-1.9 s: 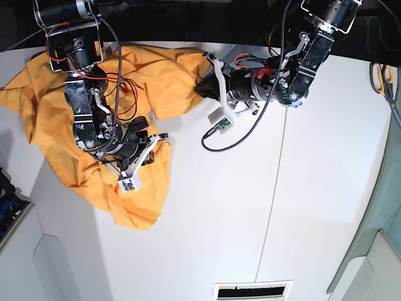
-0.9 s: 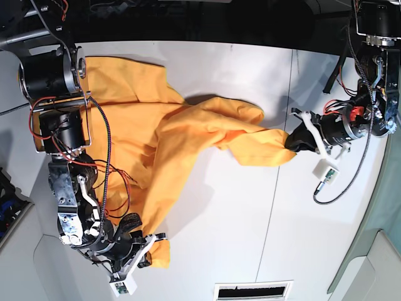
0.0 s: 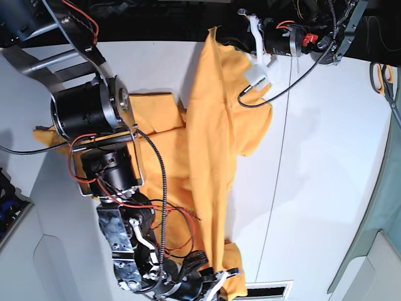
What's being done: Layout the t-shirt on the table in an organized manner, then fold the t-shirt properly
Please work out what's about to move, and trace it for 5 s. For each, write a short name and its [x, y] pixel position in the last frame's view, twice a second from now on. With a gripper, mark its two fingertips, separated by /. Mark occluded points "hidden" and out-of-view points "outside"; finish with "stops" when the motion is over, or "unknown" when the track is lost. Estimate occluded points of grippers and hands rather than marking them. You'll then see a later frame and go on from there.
orange t-shirt: [182, 157] [185, 150] [181, 158] [180, 159] [180, 160] [182, 161] [183, 161] [173, 155] [167, 147] stops
robot's left gripper: [210, 31]/[210, 30] [202, 30]/[201, 29] [236, 73]/[235, 73] [273, 108]/[272, 107] [300, 138]/[300, 138] [308, 146]/[307, 145] [329, 166]/[328, 165] [339, 163]/[338, 163] [329, 98]/[329, 98] [311, 71]/[304, 65] [322, 149]/[311, 139]
robot's right gripper: outside [262, 263]/[235, 276] [169, 231]/[146, 229] [113, 131]/[92, 125] [106, 107]/[89, 98] [144, 127]/[124, 121] [120, 137]/[120, 137] [46, 132]/[45, 132] [34, 122]/[34, 122] [37, 129]/[31, 127] [68, 146]/[56, 144]

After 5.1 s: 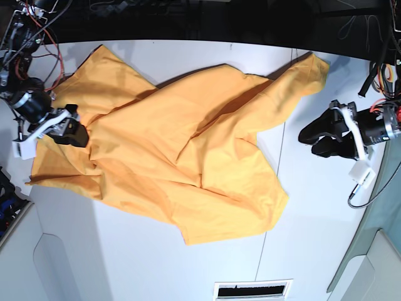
orange t-shirt: [168, 144] [168, 144] [169, 145] [170, 146] [175, 157] [178, 159] stops
robot's left gripper: [308, 152]/[294, 139] [267, 161]/[252, 157] [254, 155]/[242, 153] [278, 170]/[277, 170] [293, 206]/[292, 206] [313, 206]/[305, 205] [312, 142]/[306, 142] [312, 126]/[301, 121] [296, 121]/[293, 119] [315, 136]/[315, 136] [313, 132]/[312, 131]
robot's right gripper: [92, 147]/[77, 146] [176, 123]/[159, 128] [178, 122]/[161, 126] [156, 111]/[156, 111] [141, 108]/[141, 108] [139, 116]/[132, 118] [93, 119]/[86, 118] [73, 86]/[59, 81] [109, 88]/[98, 86] [76, 103]/[76, 103] [39, 106]/[38, 106]

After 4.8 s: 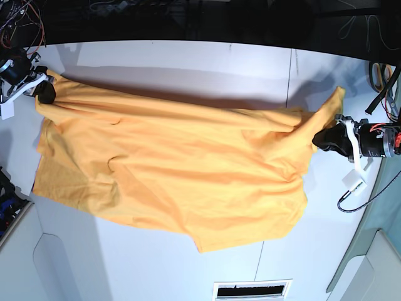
orange t-shirt: [175, 163] [177, 155] [179, 150] [179, 149] [179, 149] [177, 151] [178, 151] [178, 151] [179, 150] [184, 146] [193, 139]
robot's left gripper: [314, 142]/[313, 142] [310, 97]/[309, 96] [313, 103]/[306, 97] [331, 128]/[324, 124] [274, 110]/[269, 107] [267, 101]/[266, 100] [288, 162]/[287, 162] [274, 182]/[274, 182] [263, 162]/[263, 162] [271, 145]/[270, 145] [248, 166]/[247, 166]
robot's right gripper: [50, 104]/[49, 103] [40, 105]/[39, 105] [46, 106]/[35, 104] [37, 161]/[26, 158] [73, 199]/[66, 197] [70, 169]/[70, 169] [88, 124]/[87, 124] [117, 129]/[117, 129] [105, 194]/[105, 194] [113, 163]/[112, 163] [127, 116]/[126, 116]

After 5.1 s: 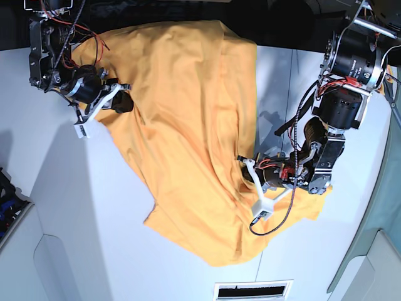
orange t-shirt: [194, 138] [194, 138] [194, 138] [193, 136] [205, 138] [213, 143] [206, 145] [202, 145] [200, 146] [191, 146] [168, 134]
robot's left gripper: [242, 165]/[241, 164] [231, 180]/[230, 179] [199, 122]/[198, 121] [212, 97]/[212, 97] [249, 146]/[249, 145] [235, 165]/[235, 165] [238, 175]/[235, 173] [258, 145]/[253, 142] [268, 125]/[263, 122] [280, 149]/[275, 145] [245, 152]/[240, 148]
robot's right gripper: [133, 112]/[132, 112] [129, 178]/[129, 178] [154, 203]/[154, 203] [155, 165]/[155, 165] [142, 136]/[142, 136] [149, 116]/[148, 116] [95, 174]/[84, 173] [105, 165]/[94, 164] [93, 162]/[92, 162] [59, 140]/[59, 140] [51, 87]/[51, 86]

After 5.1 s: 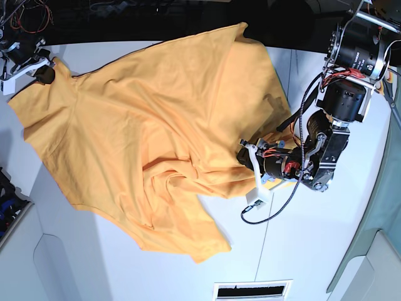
orange t-shirt: [163, 132] [164, 131] [165, 131] [170, 128] [169, 124] [166, 122] [166, 122] [166, 124] [167, 131] stops
robot's left gripper: [243, 153]/[238, 149] [267, 169]/[262, 164] [299, 143]/[297, 142] [296, 161]/[295, 161] [288, 183]/[288, 183] [283, 197]/[282, 196] [283, 161]/[283, 161] [288, 138]/[287, 138] [308, 163]/[308, 163] [307, 153]/[306, 153] [305, 113]/[304, 112]
robot's right gripper: [51, 86]/[51, 86] [44, 139]/[35, 137] [77, 162]/[77, 162] [62, 141]/[62, 141] [54, 103]/[54, 103] [54, 146]/[53, 146] [87, 147]/[87, 147] [83, 141]/[83, 141] [66, 151]/[65, 151] [47, 140]/[47, 140] [30, 110]/[30, 110]

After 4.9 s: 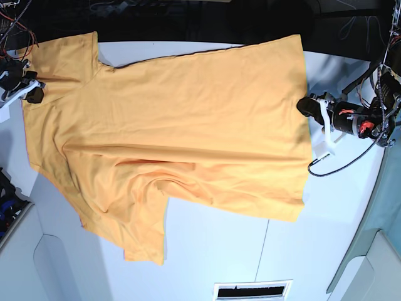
orange t-shirt: [168, 133] [168, 133] [168, 133] [168, 133] [168, 133] [165, 131] [159, 128] [164, 141] [168, 155] [172, 166] [172, 166]
robot's left gripper: [299, 108]/[298, 108] [310, 89]/[306, 87] [305, 73]/[295, 66] [304, 53]/[294, 47] [293, 53]/[289, 50] [283, 49]/[283, 48] [280, 52]/[280, 51] [308, 93]/[307, 93] [320, 116]/[319, 116] [330, 133]/[319, 130] [331, 117]/[320, 114]
robot's right gripper: [40, 106]/[40, 106] [9, 91]/[8, 91] [19, 65]/[7, 61] [35, 69]/[24, 66] [37, 66]/[34, 65] [28, 66]/[28, 66] [2, 68]/[2, 68] outside [35, 171]/[34, 170] [56, 166]/[43, 162] [25, 158]/[14, 151]

